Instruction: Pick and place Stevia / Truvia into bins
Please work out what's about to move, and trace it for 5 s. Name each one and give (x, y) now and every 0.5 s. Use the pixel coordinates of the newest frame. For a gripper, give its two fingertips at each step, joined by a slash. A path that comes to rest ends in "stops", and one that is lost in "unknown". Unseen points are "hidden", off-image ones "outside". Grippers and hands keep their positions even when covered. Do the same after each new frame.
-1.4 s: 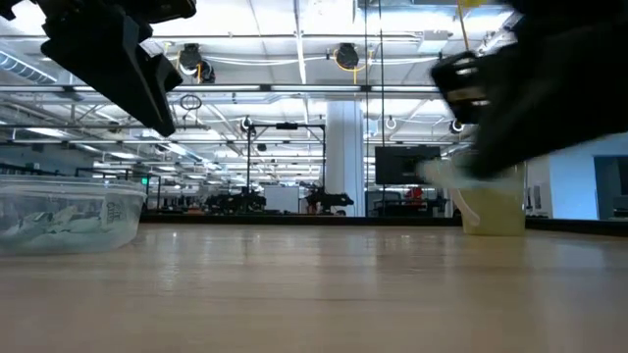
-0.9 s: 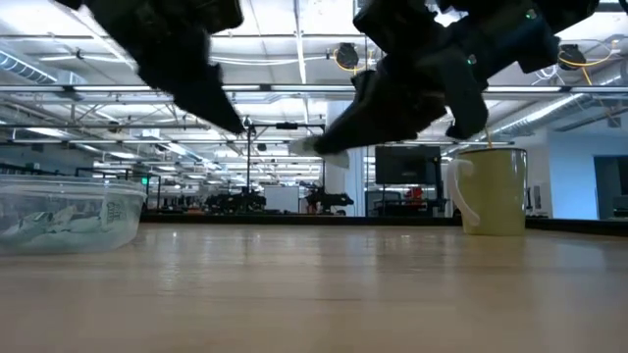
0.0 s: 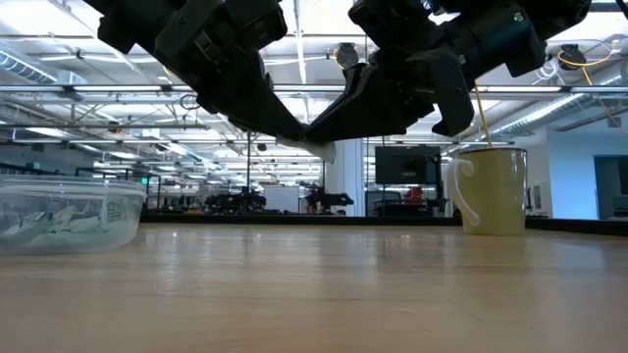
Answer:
white and green sweetener packet: (308, 147) (211, 163) (58, 159) (64, 211) stops
robot's left gripper: (306, 139)/(305, 136) (219, 157)/(219, 156) (60, 138)/(58, 137) (111, 146)/(90, 137) (115, 46)/(93, 17) outside (135, 52)/(117, 30) (145, 64)/(129, 44) (154, 99)/(141, 82) (156, 104)/(144, 87) (156, 103)/(144, 87)
robot's right gripper: (315, 139)/(314, 138) (335, 154)/(330, 145) (352, 164)/(344, 155) (350, 162)/(343, 154) (403, 5)/(390, 14) outside outside/(516, 21) (552, 0)/(528, 24) (553, 21)/(529, 44) (553, 50)/(530, 71) (563, 52)/(537, 74)

